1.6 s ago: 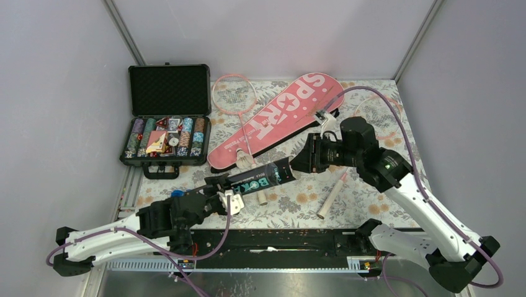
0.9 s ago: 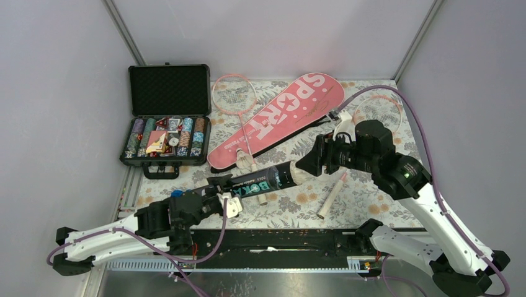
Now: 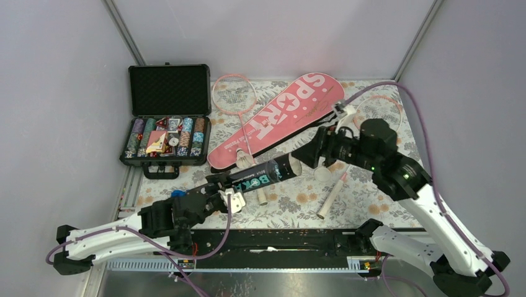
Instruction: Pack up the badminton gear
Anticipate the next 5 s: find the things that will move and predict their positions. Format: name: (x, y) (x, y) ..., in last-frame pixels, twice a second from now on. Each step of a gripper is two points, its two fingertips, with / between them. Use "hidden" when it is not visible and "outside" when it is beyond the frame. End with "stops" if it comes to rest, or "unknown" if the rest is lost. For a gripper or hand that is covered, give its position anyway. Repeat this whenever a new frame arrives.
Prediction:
black shuttlecock tube: (245, 180) (228, 162) (211, 143) (200, 142) (199, 143) (200, 144) (208, 151) (222, 161) (236, 175) (238, 179) (240, 182)
white feather shuttlecock: (288, 167) (259, 135) (230, 104) (211, 96) (209, 98) (213, 100) (227, 110) (248, 128) (270, 156) hidden hidden
white feather shuttlecock: (242, 159) (242, 159) (242, 159) (242, 159) (242, 159) (242, 159) (261, 156) (286, 154) (309, 150) (300, 159) (291, 169)
robot's left gripper: (231, 173)/(240, 191) (215, 160)/(230, 174) (198, 152)/(216, 160) (189, 151)/(209, 157) (187, 152)/(206, 158) (189, 152)/(207, 159) (194, 152)/(212, 161) (215, 159)/(229, 174) (229, 169)/(238, 187) (236, 173)/(242, 191) (236, 174)/(242, 192)
robot's right gripper: (292, 152)/(304, 147) (298, 146)/(312, 142) (285, 149)/(296, 139) (257, 171)/(262, 156) (247, 164)/(250, 150) (248, 155)/(248, 155) (256, 148)/(256, 148) (296, 150)/(296, 150) (326, 149)/(326, 149) (320, 164)/(320, 164) (297, 167)/(297, 167)

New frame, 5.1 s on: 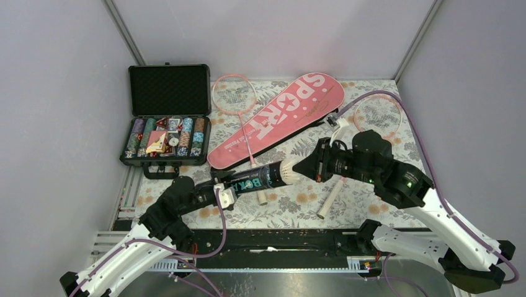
black shuttlecock tube: (241, 183) (241, 182) (241, 178) (234, 162) (207, 139) (172, 131) (164, 135) (158, 141) (152, 146) (156, 147) (169, 148)
white feather shuttlecock: (288, 171) (284, 172) (281, 163) (269, 136) (230, 93) (173, 74) (163, 78) (156, 84) (149, 90) (154, 91) (175, 93)
white feather shuttlecock: hidden hidden hidden hidden (205, 190) (205, 190) hidden hidden hidden hidden (223, 183)
robot's left gripper: (236, 173)/(242, 192) (237, 174)/(242, 192) (235, 173)/(241, 192) (222, 160)/(233, 175) (192, 143)/(210, 152) (166, 140)/(189, 147) (157, 149)/(180, 156) (155, 154)/(177, 161) (153, 155)/(176, 163) (156, 156)/(178, 165) (167, 156)/(187, 165)
robot's right gripper: (293, 167)/(293, 167) (287, 169)/(287, 169) (285, 169)/(290, 168) (295, 166)/(302, 161) (260, 178)/(266, 166) (223, 173)/(235, 170) (210, 195)/(222, 193) (205, 197)/(217, 194) (206, 197)/(216, 194) (209, 196)/(216, 194) (227, 185)/(234, 182)

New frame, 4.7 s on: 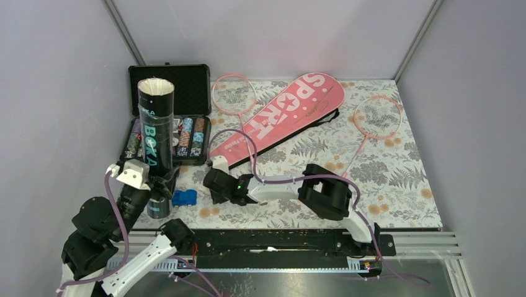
black shuttlecock tube: (157, 147) (181, 149) (201, 154) (203, 157) (212, 160) (225, 169) (230, 174) (230, 175) (238, 173) (246, 172) (251, 174)
white feather shuttlecock: (156, 91) (190, 97) (216, 108) (218, 115) (232, 123) (253, 141) (260, 150) (260, 151) (274, 150) (287, 149) (292, 153)
white feather shuttlecock: hidden (242, 187) (284, 195) (311, 200) (315, 201) (315, 201) (315, 201) (315, 200) (319, 173) (323, 145) (317, 142)
robot's left gripper: (158, 156)/(179, 165) (176, 156)/(196, 166) (199, 163)/(216, 174) (199, 161)/(216, 173) (205, 162)/(221, 175) (222, 172)/(233, 189) (226, 175)/(235, 193) (226, 176)/(235, 194) (228, 178)/(237, 195) (237, 172)/(244, 191) (243, 174)/(248, 193)
robot's right gripper: (213, 196)/(219, 193) (242, 180)/(248, 177) (296, 187)/(302, 180) (292, 185)/(303, 175) (303, 186)/(318, 182) (308, 186)/(322, 185) (309, 190)/(315, 190) (311, 192)/(312, 193) (307, 176)/(307, 176) (328, 140)/(328, 140) (324, 141)/(324, 141)

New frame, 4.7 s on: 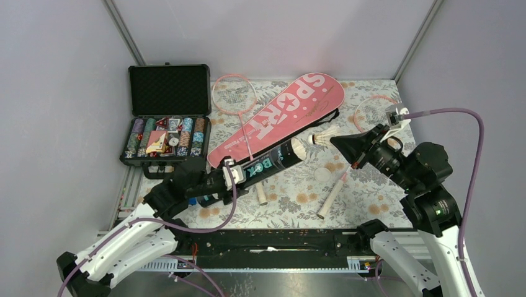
black shuttlecock tube: (251, 172) (251, 176) (250, 176) (250, 178) (250, 181) (249, 182) (249, 180) (248, 179) (249, 179) (248, 175) (240, 167)
white feather shuttlecock: (323, 139) (312, 144) (305, 150) (299, 157) (295, 163) hidden (289, 162) (290, 162) (288, 162) (288, 154) (276, 143)
robot's left gripper: (243, 172)/(249, 191) (242, 175)/(247, 194) (241, 175)/(246, 194) (243, 175)/(247, 194) (243, 179)/(247, 198) (242, 180)/(246, 199) (243, 178)/(247, 197) (243, 177)/(247, 196) (243, 179)/(247, 198) (238, 173)/(244, 191) (225, 161)/(236, 178)
robot's right gripper: (331, 137)/(331, 137) (316, 143)/(316, 143) (300, 153)/(300, 153) (307, 154)/(307, 154) (293, 157)/(293, 157) (284, 159)/(284, 159) (290, 160)/(295, 156) (302, 156)/(313, 150) (289, 161)/(299, 158) (305, 154)/(318, 153) (318, 169)/(330, 172)

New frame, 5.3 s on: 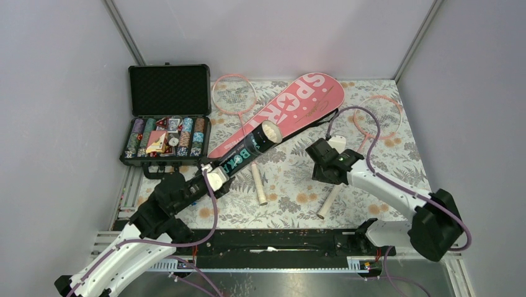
black shuttlecock tube: (234, 162) (234, 162) (237, 161) (238, 161) (241, 164) (246, 169) (252, 178) (256, 184) (255, 186) stops
white feather shuttlecock: (268, 135) (268, 135) (270, 135) (271, 135) (276, 141) (283, 150) (297, 162) hidden hidden hidden hidden
clear plastic tube lid: hidden hidden (323, 175) (323, 175) (320, 172) (317, 167) (313, 169) (311, 175) (311, 180) (310, 180) (307, 184)
robot's left gripper: (223, 159)/(235, 176) (223, 159)/(235, 176) (224, 159)/(235, 176) (225, 160)/(236, 176) (227, 161)/(238, 178) (235, 167)/(242, 185) (243, 170)/(247, 189) (250, 177)/(251, 197) stops
robot's right gripper: (319, 176)/(329, 178) (314, 177)/(322, 177) (309, 172)/(315, 173) (309, 172)/(309, 172) (307, 164)/(307, 164) (313, 161)/(313, 161) (312, 166)/(312, 166) (307, 173)/(307, 173) (306, 182)/(306, 182) (305, 186)/(305, 186) (302, 189)/(302, 189)

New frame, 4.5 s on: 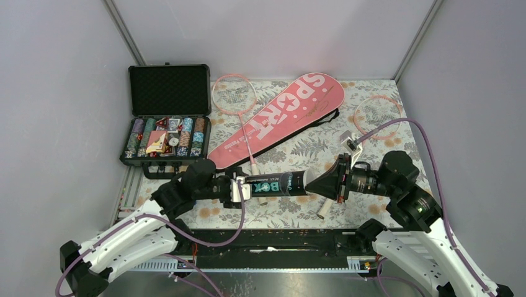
black shuttlecock tube: (253, 186) (252, 188) (251, 187) (251, 186) (252, 187) (250, 188) (252, 181) (245, 153) (228, 148) (223, 157) (223, 166)
clear plastic tube lid: (310, 180) (307, 184) (305, 183) (304, 181) (304, 178) (301, 173) (299, 152) (273, 99) (240, 92) (228, 105) (227, 116)
robot's left gripper: (249, 178)/(250, 197) (248, 178)/(249, 198) (247, 177)/(248, 197) (248, 176)/(250, 195) (245, 180)/(247, 200) (242, 186)/(245, 205) (248, 182)/(253, 200) (237, 159)/(252, 168) (220, 155)/(237, 158) (217, 166)/(234, 166) (217, 175)/(233, 175)
robot's right gripper: (305, 186)/(305, 186) (302, 189)/(302, 189) (299, 188)/(299, 188) (305, 179)/(306, 177) (301, 177)/(304, 174) (297, 173)/(301, 171) (312, 161)/(319, 160) (322, 169)/(334, 167) (316, 170)/(329, 172) (313, 172)/(326, 175) (300, 170)/(310, 172)

